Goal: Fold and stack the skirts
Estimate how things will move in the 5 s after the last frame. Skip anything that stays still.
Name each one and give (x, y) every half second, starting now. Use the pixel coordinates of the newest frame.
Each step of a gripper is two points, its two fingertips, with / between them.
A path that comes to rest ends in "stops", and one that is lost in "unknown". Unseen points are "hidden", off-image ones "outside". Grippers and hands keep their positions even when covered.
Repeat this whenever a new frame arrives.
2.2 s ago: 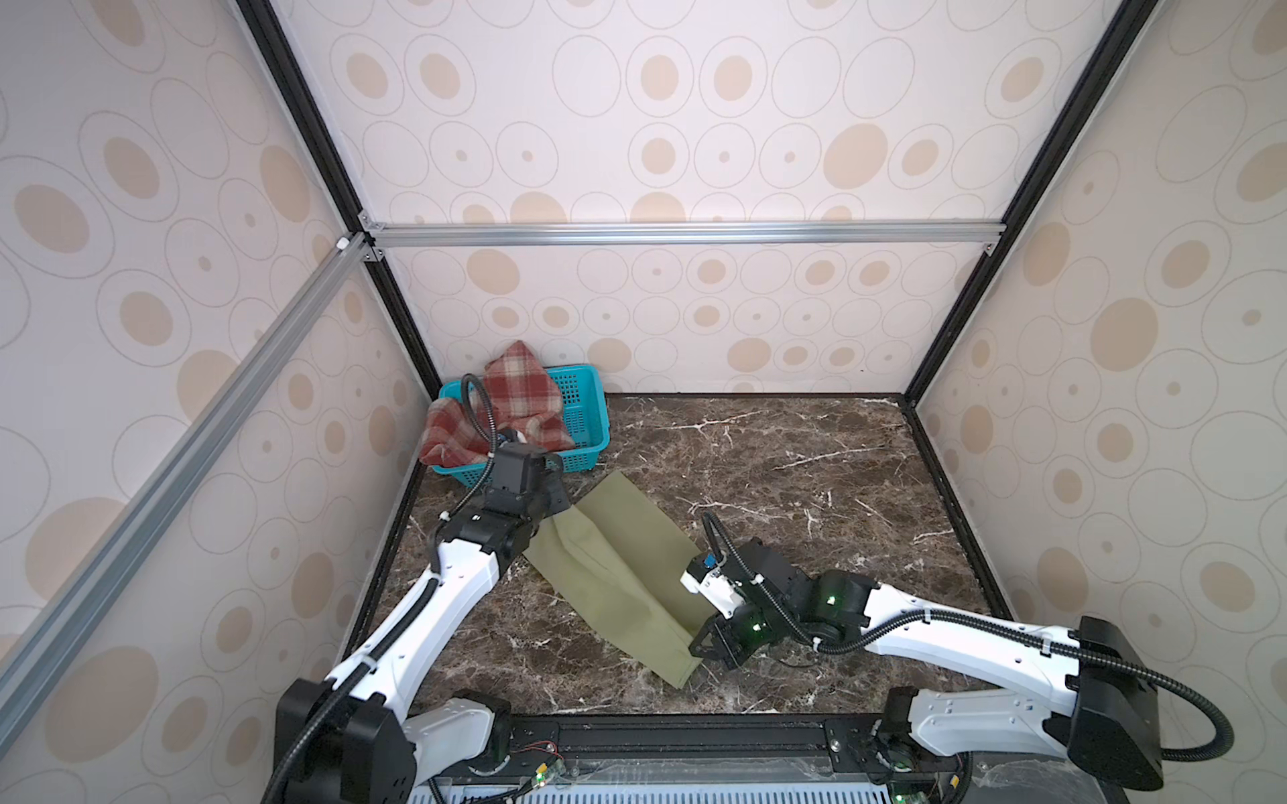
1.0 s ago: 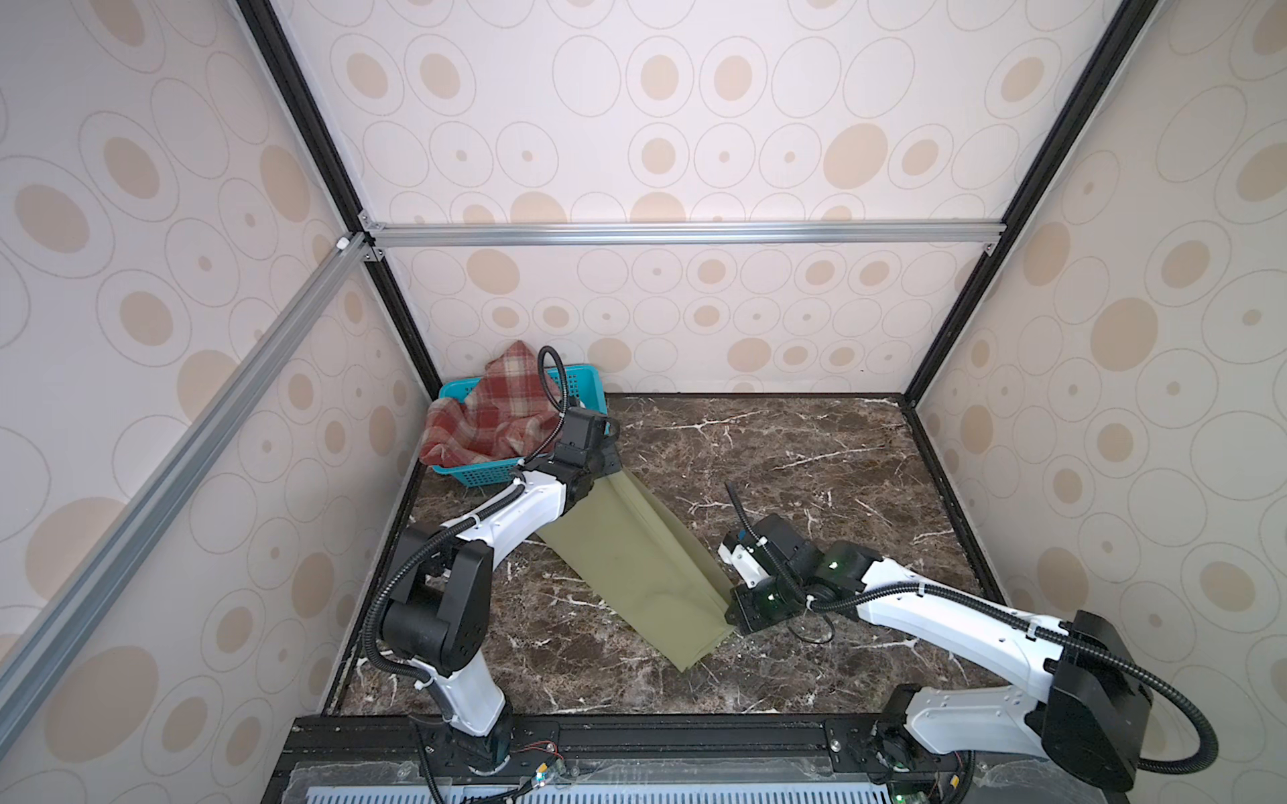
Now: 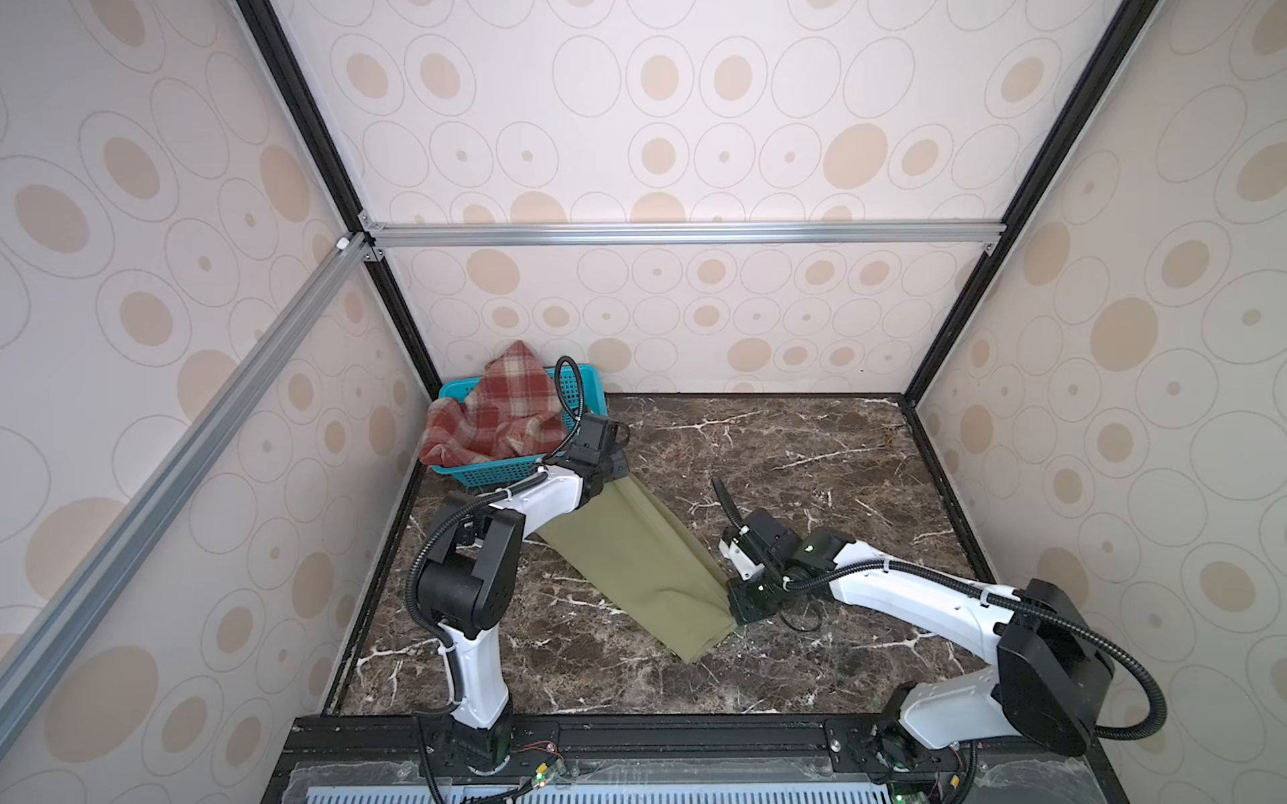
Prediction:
robot's left gripper: (607, 458)/(609, 458) (603, 458)/(605, 458) (595, 456)/(597, 455) (587, 456)/(589, 455) (589, 459)/(591, 458) (599, 461)/(600, 460) (596, 460)/(615, 452) (611, 467)/(612, 467) (625, 472)/(627, 471) (624, 468)/(625, 467) (603, 513)/(605, 513)
robot's right gripper: (733, 611)/(735, 611) (733, 608)/(734, 608) (725, 606)/(727, 605) (721, 604)/(723, 604) (721, 607)/(723, 607) (726, 603)/(727, 602) (725, 599)/(747, 594) (711, 589)/(712, 589) (710, 594)/(711, 593) (728, 604)/(729, 603) (730, 597)/(732, 597)

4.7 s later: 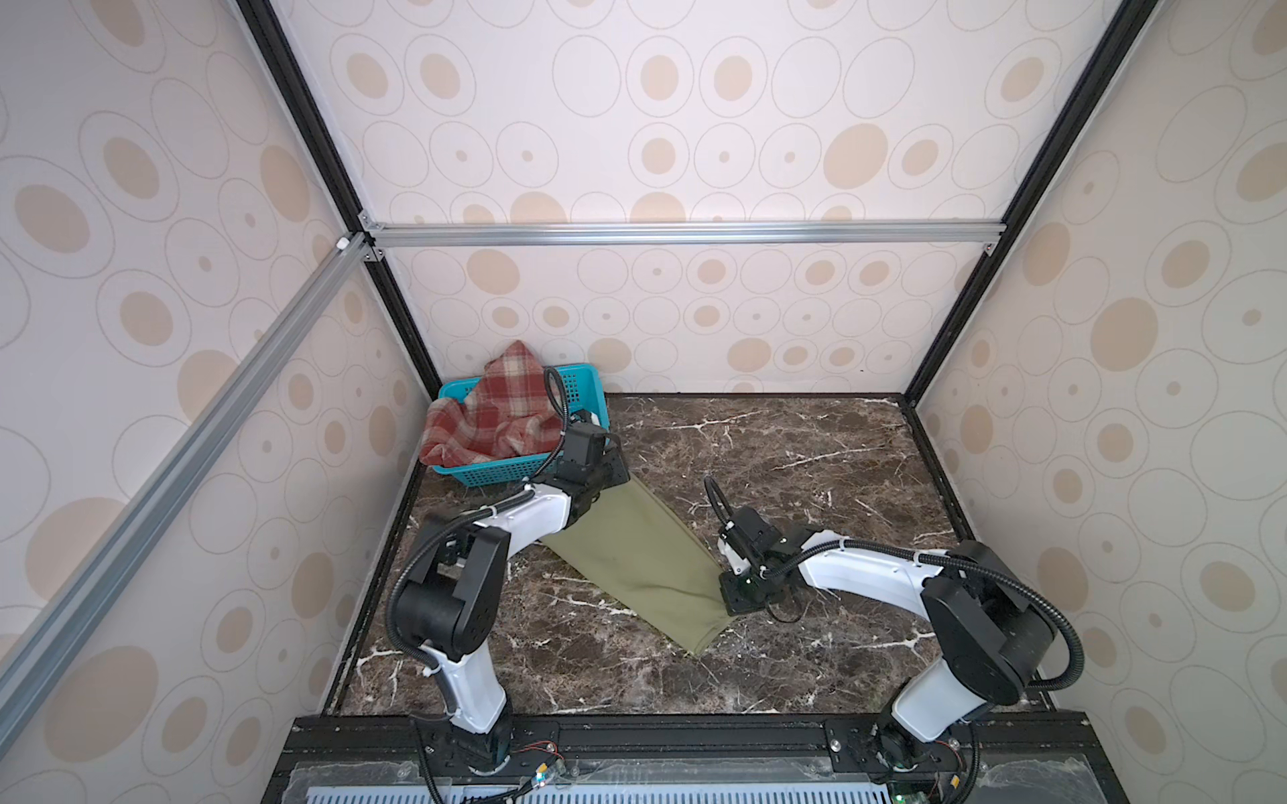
olive green skirt: (641, 561) (651, 543) (656, 539) (656, 541) (652, 551) (650, 559) (650, 560) (650, 568) stops
robot's left gripper: (617, 461)/(619, 460) (600, 529)/(601, 528) (597, 523)/(598, 523) (593, 533)/(595, 533) (591, 558)/(592, 558) (585, 574)/(586, 573) (583, 584)/(584, 584) (588, 600)/(589, 599) (619, 553)/(621, 553) (712, 550)/(714, 550) (718, 560)/(719, 560)
robot's right gripper: (731, 605)/(733, 605) (737, 576)/(739, 576) (714, 571)/(716, 571) (724, 608)/(726, 608) (742, 597)/(744, 597) (743, 567)/(745, 567) (747, 596)/(749, 596) (752, 594)/(754, 594) (744, 555)/(765, 555) (752, 557)/(772, 562) (748, 561)/(767, 567)

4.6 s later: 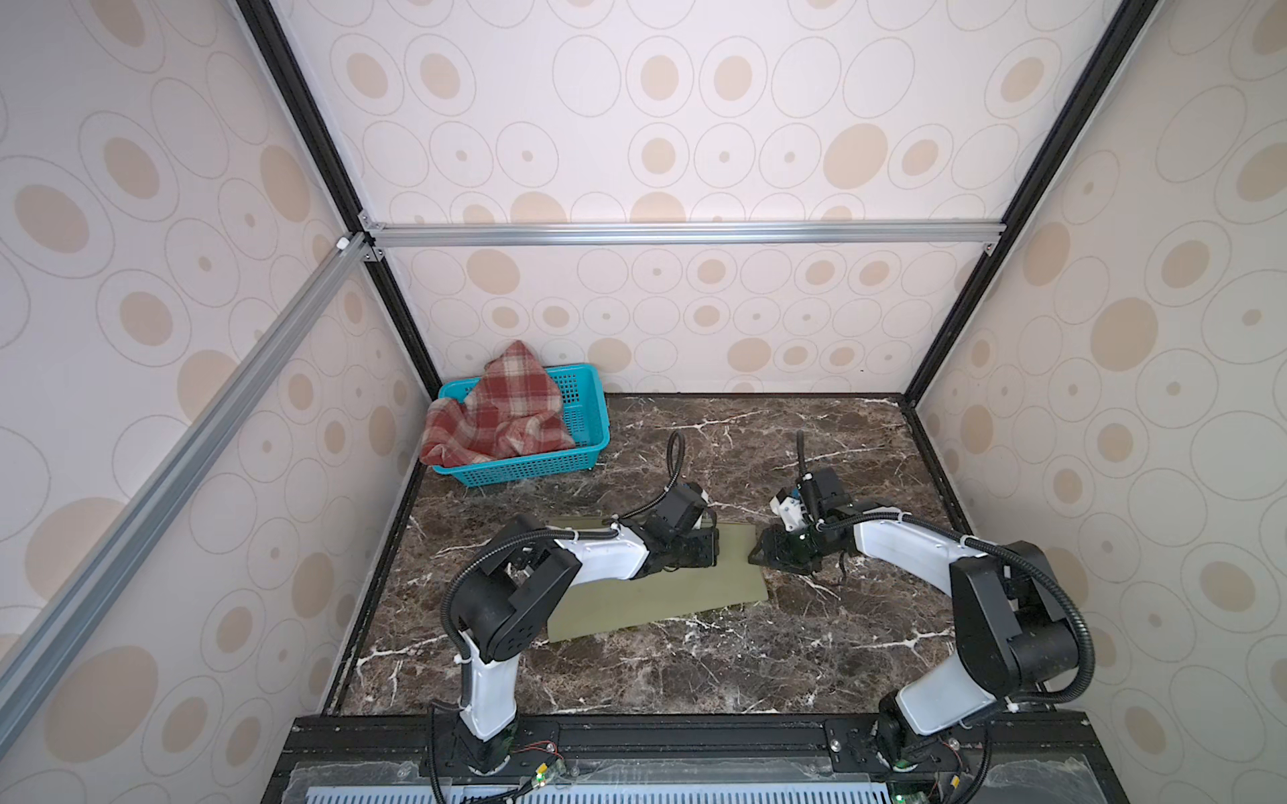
olive green skirt: (650, 573) (650, 573) (650, 573) (650, 573) (650, 573) (662, 575) (691, 571) (715, 568) (730, 569) stops
robot's left gripper: (718, 551)/(720, 551) (719, 560)/(720, 560) (720, 561)/(721, 561) (721, 560)/(722, 560) (721, 560)/(722, 560) (715, 558)/(716, 558) (645, 560)/(646, 559) (649, 585)/(650, 585) (683, 588)/(684, 588) (712, 588)/(713, 588) (698, 584)/(699, 584)
robot's right gripper: (749, 560)/(770, 565) (747, 559)/(765, 565) (742, 558)/(752, 563) (747, 561)/(762, 566) (731, 567)/(744, 571) (740, 569)/(742, 570) (780, 550)/(782, 550) (792, 539)/(795, 539) (785, 531)/(788, 530) (761, 542)/(764, 541) (760, 546)/(762, 545)

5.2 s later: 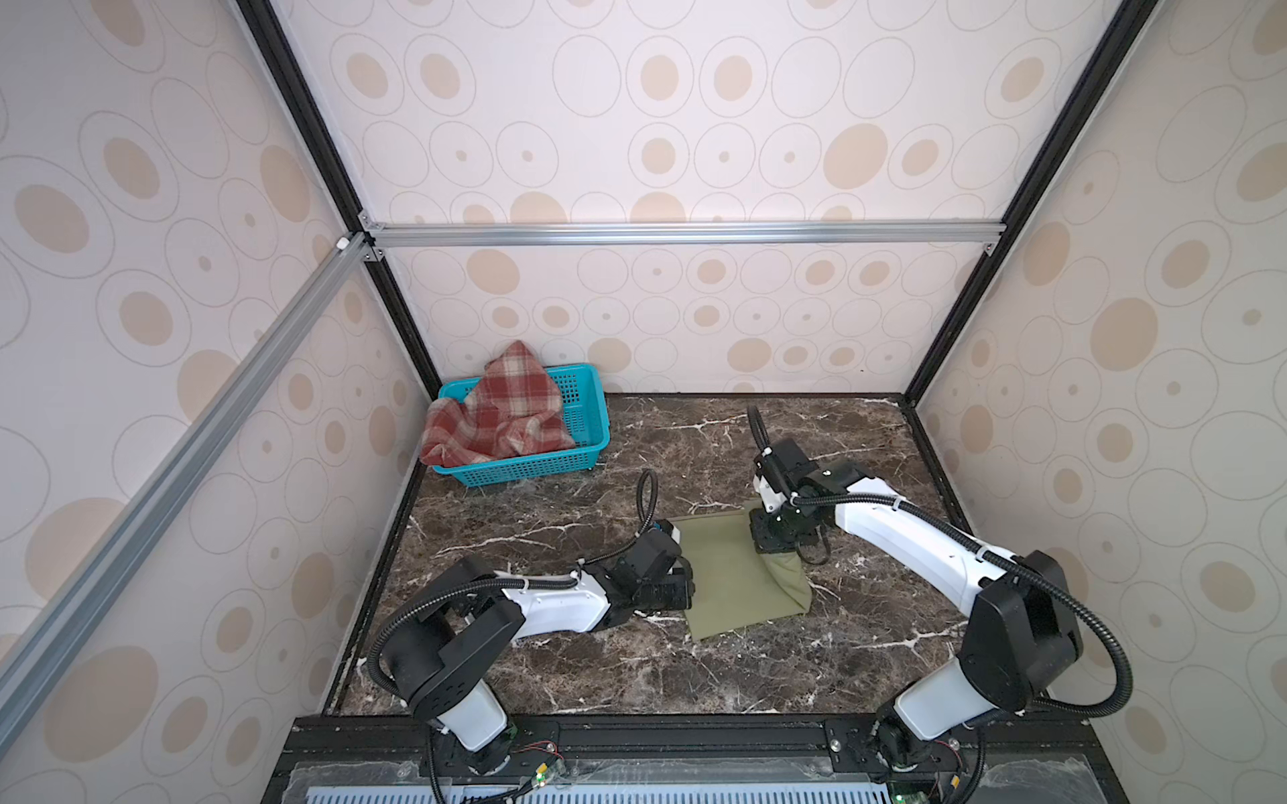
robot's left gripper: (693, 590)/(694, 590) (697, 597)/(699, 597) (707, 599)/(708, 599) (702, 601)/(703, 601) (691, 605)/(693, 605) (696, 604)/(697, 604) (695, 605)/(696, 605) (695, 605)/(696, 605) (683, 607)/(684, 607) (670, 607)/(671, 607) (664, 603)/(665, 603)
robot's right gripper: (760, 546)/(763, 546) (746, 552)/(749, 552) (732, 563)/(735, 563) (724, 569)/(727, 569) (727, 566)/(729, 566) (719, 568)/(722, 568) (712, 570)/(715, 571) (704, 571)/(707, 572) (690, 569)/(707, 572) (679, 565)/(700, 569) (669, 543)/(689, 547)

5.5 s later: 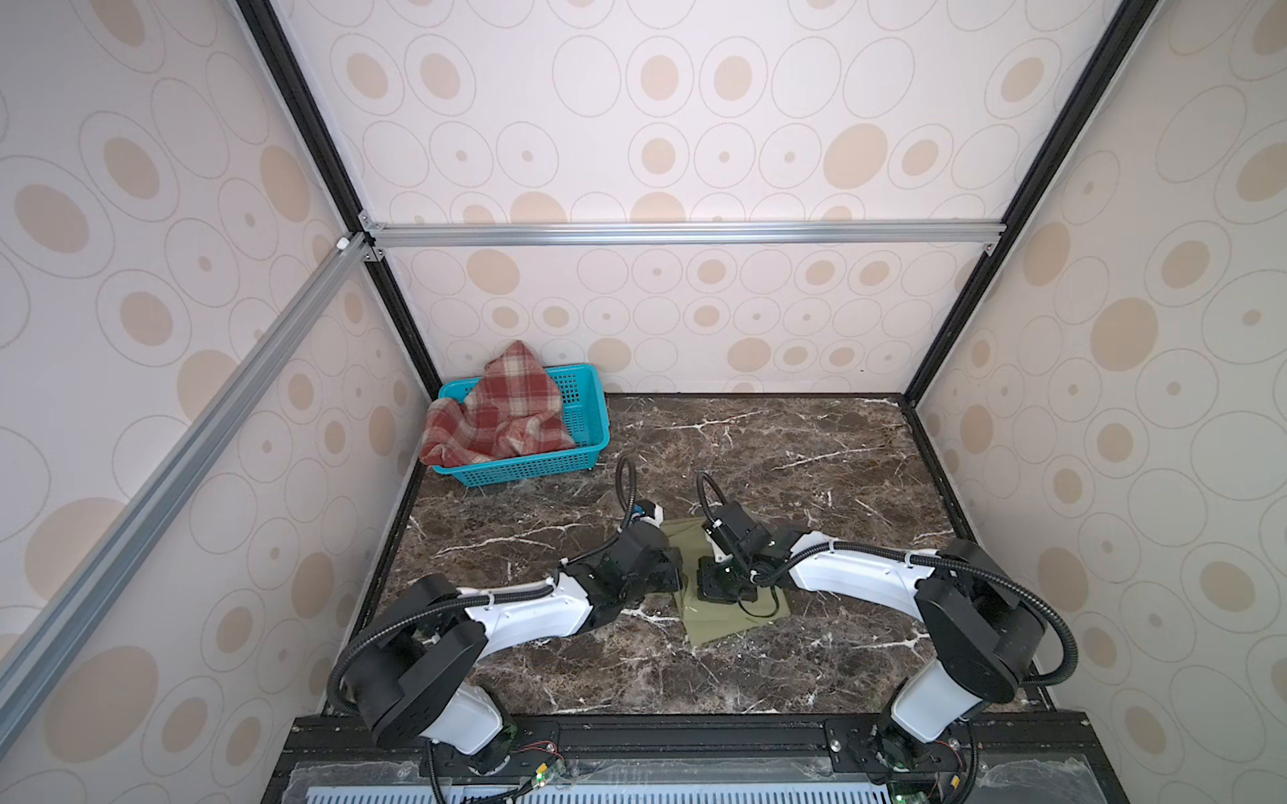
olive green skirt: (722, 577) (723, 578) (723, 578) (724, 579) (724, 579) (712, 570) (698, 559) (701, 562) (702, 567) (695, 575) (694, 577)
robot's left gripper: (679, 559)/(680, 559) (693, 564)/(694, 564) (690, 555)/(691, 555) (705, 532)/(706, 532) (719, 600)/(720, 600) (698, 581)/(699, 581) (675, 547)/(676, 547) (678, 595)/(679, 595) (666, 603)/(667, 603) (648, 580)/(649, 580) (656, 554)/(658, 554)
robot's right gripper: (699, 594)/(701, 594) (703, 597)/(705, 598) (694, 612)/(695, 612) (736, 535)/(737, 535) (734, 543)/(735, 543) (744, 546)/(745, 547) (726, 578)/(728, 578) (727, 544)/(728, 544) (733, 572)/(734, 573) (729, 584)/(730, 585) (731, 561)/(732, 561)

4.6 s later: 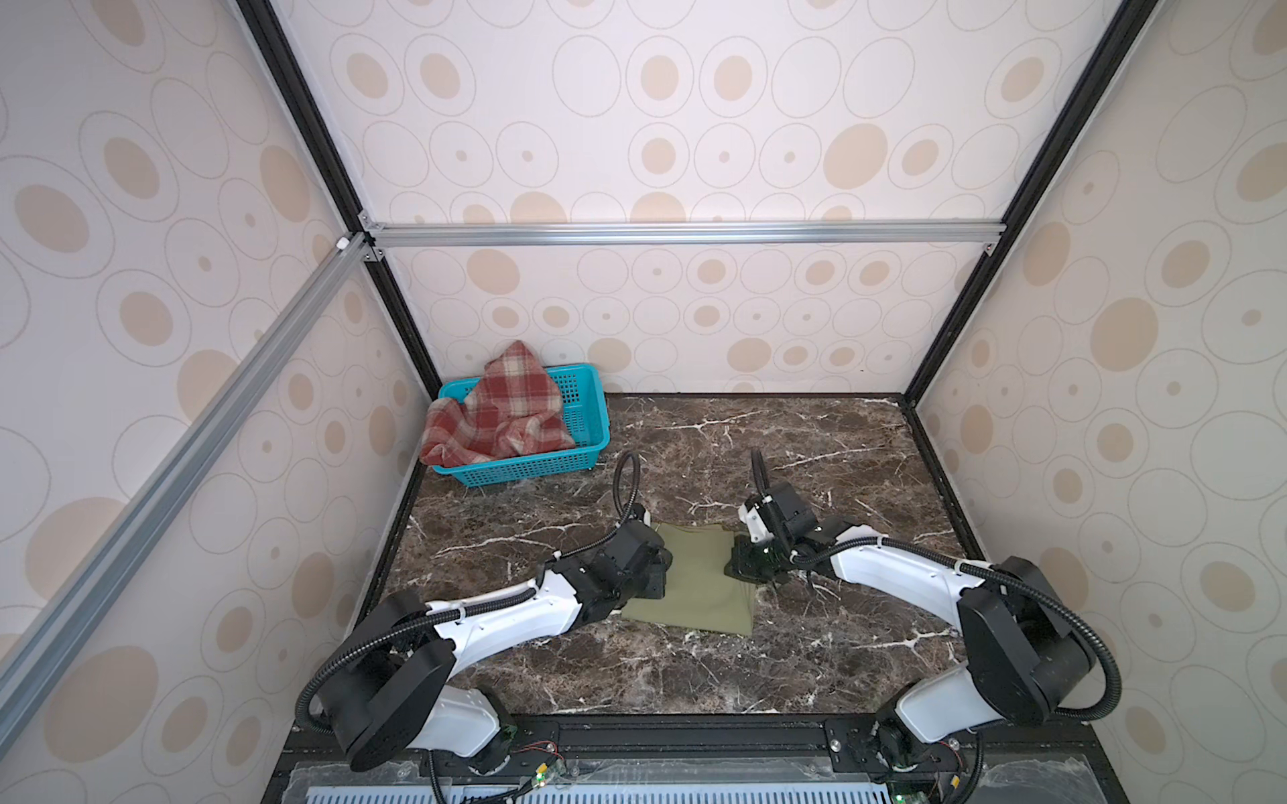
olive green skirt: (694, 577) (694, 577) (694, 577) (694, 577) (694, 577) (694, 577) (694, 576) (694, 575) (704, 565) (741, 528) (788, 486)
robot's left gripper: (654, 566)/(655, 566) (655, 554)/(656, 554) (671, 546)/(672, 546) (699, 565)/(700, 565) (698, 573)/(699, 573) (699, 573)/(700, 573) (699, 573)/(700, 573) (699, 573)/(700, 574) (694, 567)/(695, 567) (663, 536)/(664, 536) (656, 539)/(657, 539)
robot's right gripper: (726, 571)/(727, 571) (730, 563)/(732, 564) (741, 542)/(762, 551) (746, 579)/(772, 595) (737, 581)/(757, 596) (726, 577)/(741, 590) (729, 579)/(753, 589) (718, 572)/(728, 578) (728, 571)/(730, 572) (772, 523)/(774, 524) (817, 478)/(819, 479)

